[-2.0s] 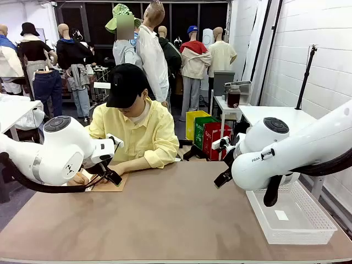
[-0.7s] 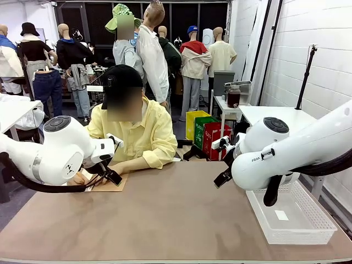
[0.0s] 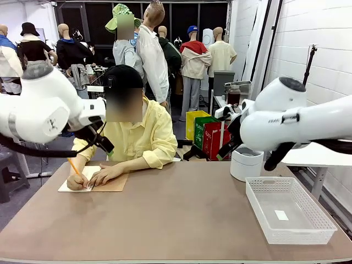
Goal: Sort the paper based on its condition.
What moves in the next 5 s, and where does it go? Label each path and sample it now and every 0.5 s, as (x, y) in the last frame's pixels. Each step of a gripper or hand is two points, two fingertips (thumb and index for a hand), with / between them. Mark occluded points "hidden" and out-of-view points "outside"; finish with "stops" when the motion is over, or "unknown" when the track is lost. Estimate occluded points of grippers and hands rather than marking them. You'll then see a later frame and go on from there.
orange pencil: (78, 172) (76, 170) (76, 170) (76, 170) (75, 170) (74, 170) (74, 170) (74, 169) (73, 170) (70, 170) (66, 171)
hand on the left: (87, 182)/(85, 186) (87, 182)/(85, 186) (87, 182)/(85, 186) (87, 182)/(84, 186) (85, 182)/(82, 186) (84, 182)/(81, 185) (84, 182)/(81, 185) (83, 182)/(80, 185) (82, 182)/(79, 185) (80, 182)/(77, 185) (78, 182)/(75, 185)
robot's left gripper: (114, 156)/(97, 146) (108, 141)/(90, 130) (104, 141)/(85, 132) stops
robot's right gripper: (234, 148)/(219, 158) (236, 134)/(223, 144) (234, 128)/(221, 139) (229, 127)/(216, 136) stops

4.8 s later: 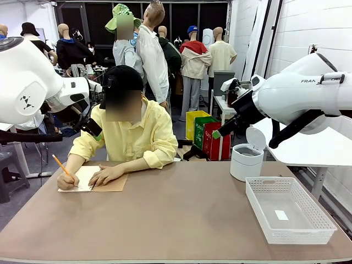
hand on the left: (78, 182)/(75, 185) (78, 182)/(75, 185) (76, 182)/(74, 185) (76, 182)/(74, 185) (76, 182)/(73, 185) (75, 182)/(72, 185) (74, 182)/(71, 185) (72, 181)/(70, 184) (71, 180)/(68, 184) stops

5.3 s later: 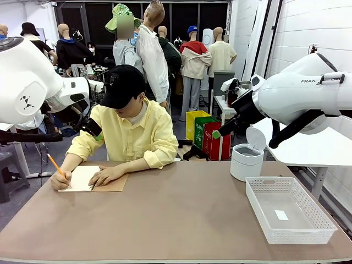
orange pencil: (59, 171) (60, 170) (59, 170) (59, 170) (59, 169) (56, 168) (56, 169) (57, 169) (57, 169) (56, 168) (78, 165)
hand on the left: (70, 179)/(68, 184) (70, 179)/(69, 184) (70, 179)/(68, 184) (69, 178)/(67, 184) (69, 178)/(67, 183) (65, 177)/(62, 183) (65, 178)/(63, 184) (65, 178)/(63, 183) (65, 177)/(62, 183) (64, 177)/(61, 183) (78, 169)/(79, 173)
hand on the right: (100, 166)/(89, 185) (100, 166)/(89, 185) (100, 166)/(89, 185) (100, 166)/(89, 185) (100, 166)/(89, 185) (100, 166)/(89, 185) (100, 166)/(89, 185) (100, 166)/(89, 185) (100, 166)/(89, 185) (100, 166)/(89, 185) (100, 163)/(96, 174)

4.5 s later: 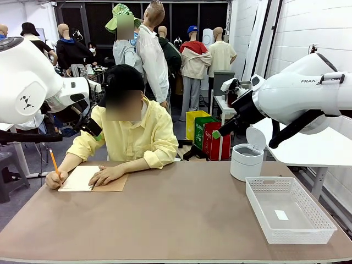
orange pencil: (56, 168) (78, 165) (105, 166) (143, 181) stops
white sheet of notebook paper: (81, 179) (81, 179) (81, 179) (81, 179) (81, 177) (83, 176) (85, 174) (91, 167) (99, 159) (108, 151) (108, 153)
hand on the left: (64, 177)/(61, 183) (78, 169)/(79, 173) (89, 167)/(91, 171) (88, 184)/(82, 190) (88, 182)/(84, 185) (89, 179)/(85, 188) (92, 177)/(88, 185) (99, 168)/(97, 175) (108, 157)/(108, 163) (117, 145)/(120, 151) (115, 146)/(114, 151)
hand on the right: (100, 166)/(89, 185) (100, 163)/(96, 174) (109, 164)/(111, 168) (140, 176)/(147, 178) (127, 171)/(136, 175) (105, 169)/(103, 181) (102, 173)/(96, 187) stops

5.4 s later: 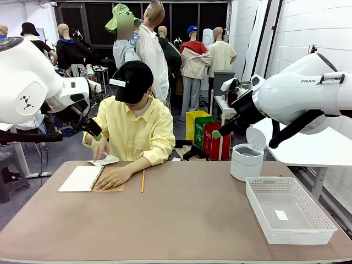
white sheet of notebook paper: (103, 160) (113, 155) (121, 148) (126, 143) (127, 143) (131, 141) (129, 140) (123, 142) (126, 143) (124, 143) (121, 143)
hand on the left: (107, 152)/(100, 158) (112, 147)/(111, 150) (114, 140)/(114, 144) (116, 135)/(113, 140) (120, 136)/(117, 141) (125, 131)/(124, 137) (124, 139)/(129, 149) (123, 141)/(134, 147) (121, 138)/(131, 135) (118, 136)/(127, 135) (116, 134)/(124, 137)
hand on the right: (102, 174)/(96, 188) (104, 172)/(99, 183) (128, 154)/(125, 163) (151, 137)/(150, 145) (151, 136)/(151, 143) (137, 131)/(140, 144) (129, 137)/(126, 144) (127, 140)/(121, 145) (129, 138)/(117, 143) (126, 136)/(114, 139) (122, 136)/(112, 136)

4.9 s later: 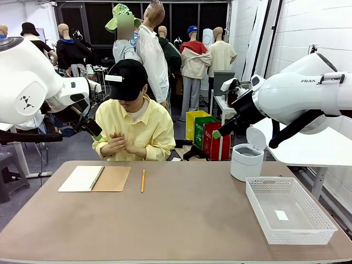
white sheet of notebook paper: (120, 143) (121, 143) (122, 142) (120, 142) (121, 144) (138, 168) (153, 193) (153, 197) (153, 202) stops
hand on the left: (115, 134)/(124, 137) (117, 133)/(120, 134) (118, 132)/(117, 130) (116, 134)/(116, 133) (113, 139)/(117, 144) (111, 148)/(109, 155) (106, 155)/(100, 161) (105, 155)/(99, 159) (103, 154)/(98, 157) (105, 153)/(101, 157) (108, 152)/(105, 157)
hand on the right: (122, 136)/(112, 135) (122, 135)/(115, 137) (122, 135)/(118, 139) (121, 134)/(115, 138) (118, 135)/(115, 140) (131, 163)/(134, 168) (145, 185)/(148, 188) (146, 174)/(151, 178) (147, 164)/(154, 168) (146, 166)/(152, 169) (143, 173)/(148, 174)
robot's right gripper: (226, 127)/(214, 136) (226, 127)/(214, 136) (226, 127)/(214, 136) (226, 127)/(214, 136) (226, 127)/(214, 136) (226, 127)/(214, 136) (226, 127)/(214, 136) (226, 127)/(214, 136) (226, 127)/(214, 136) (222, 129)/(211, 138) (197, 142)/(188, 154)

